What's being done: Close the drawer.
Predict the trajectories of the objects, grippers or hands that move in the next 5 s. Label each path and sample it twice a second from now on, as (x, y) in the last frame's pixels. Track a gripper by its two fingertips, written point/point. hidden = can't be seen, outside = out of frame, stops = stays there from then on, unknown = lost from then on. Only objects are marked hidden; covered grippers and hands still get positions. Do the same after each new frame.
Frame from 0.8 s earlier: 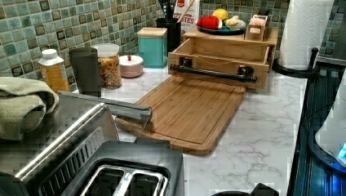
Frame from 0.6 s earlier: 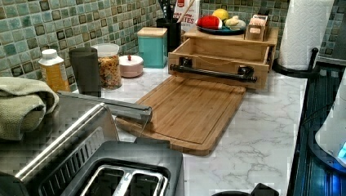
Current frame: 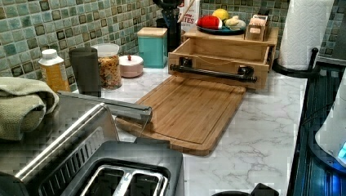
wooden drawer with black handle: (222, 62) (222, 62) (222, 62) (222, 62) (223, 61) (224, 60) (225, 57) (228, 52) (230, 49) stops
robot gripper: (172, 37)/(175, 35) (180, 48)/(182, 46) (180, 67)/(182, 65) (201, 91)/(204, 89) (210, 91)/(212, 90) (211, 85)/(213, 84) (211, 80)/(213, 79) (210, 76)/(212, 74) (213, 66)/(214, 64) (214, 61)/(216, 60) (214, 61)/(216, 60)

